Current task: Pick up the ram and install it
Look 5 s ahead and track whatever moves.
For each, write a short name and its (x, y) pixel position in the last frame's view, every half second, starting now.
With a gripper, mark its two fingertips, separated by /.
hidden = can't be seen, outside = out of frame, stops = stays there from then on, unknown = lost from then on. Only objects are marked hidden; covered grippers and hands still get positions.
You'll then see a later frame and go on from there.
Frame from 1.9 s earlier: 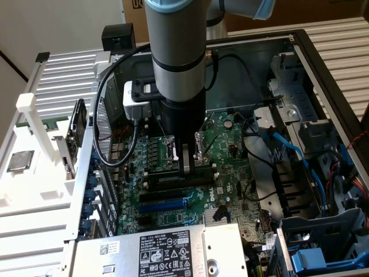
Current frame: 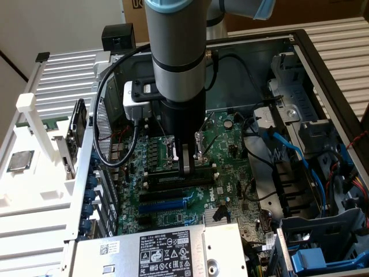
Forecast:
black robot gripper: (188, 180)/(187, 177) (188, 181)/(187, 176) (188, 181)/(187, 175) (188, 181)/(187, 174) (188, 180)/(187, 172) (187, 178)/(187, 171) (187, 176)/(187, 169) (187, 174)/(186, 168) stops

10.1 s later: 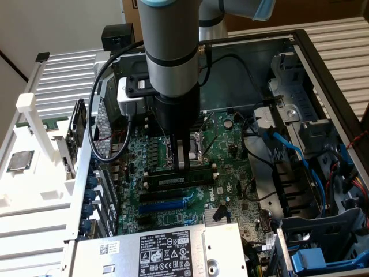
black robot gripper: (183, 174)/(183, 173) (183, 174)/(183, 173) (183, 174)/(183, 173) (183, 175)/(183, 173) (183, 175)/(183, 173) (183, 175)/(183, 173) (183, 174)/(183, 172) (183, 169)/(182, 167) (183, 166)/(182, 165) (182, 164)/(182, 162) (182, 163)/(182, 162)

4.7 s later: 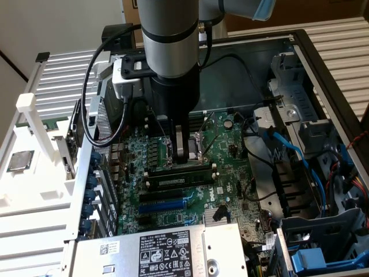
black robot gripper: (182, 163)/(182, 162) (182, 163)/(182, 162) (182, 163)/(182, 162) (182, 163)/(182, 162) (183, 164)/(183, 162) (184, 164)/(184, 163) (184, 165)/(185, 163) (185, 166)/(186, 164) stops

